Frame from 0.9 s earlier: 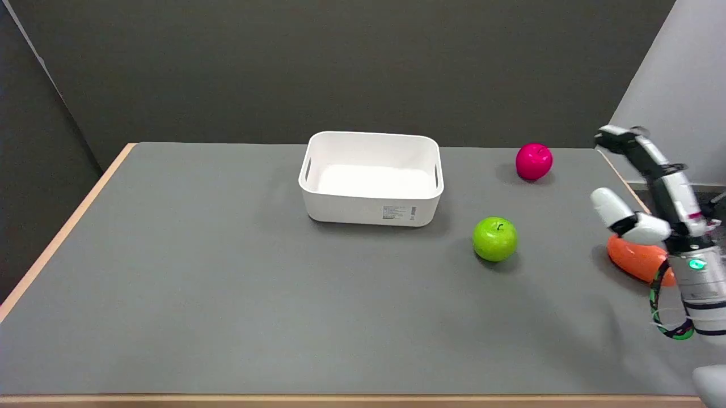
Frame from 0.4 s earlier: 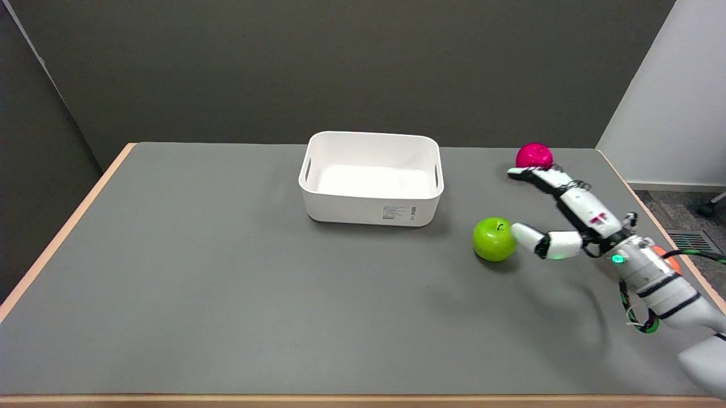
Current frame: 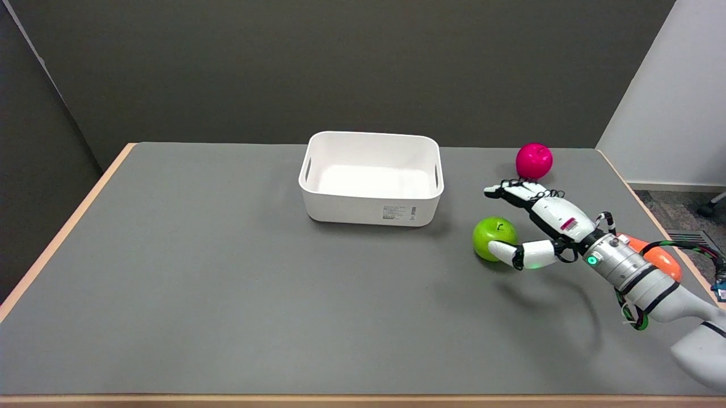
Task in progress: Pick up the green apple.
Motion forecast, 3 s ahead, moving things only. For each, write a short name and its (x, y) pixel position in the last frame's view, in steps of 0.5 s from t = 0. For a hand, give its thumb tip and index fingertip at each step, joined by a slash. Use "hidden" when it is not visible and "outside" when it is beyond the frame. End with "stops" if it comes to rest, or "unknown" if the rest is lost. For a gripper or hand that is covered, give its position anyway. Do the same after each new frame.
green apple: (495, 239) (495, 239) (495, 239) (489, 245) (485, 228) (479, 180) (473, 144)
white robot hand: (491, 245)/(484, 190) (490, 256)/(484, 204) (495, 263)/(485, 211) (488, 273)/(488, 220) (483, 259)/(488, 204) (474, 213)/(483, 155) (466, 179)/(479, 119)

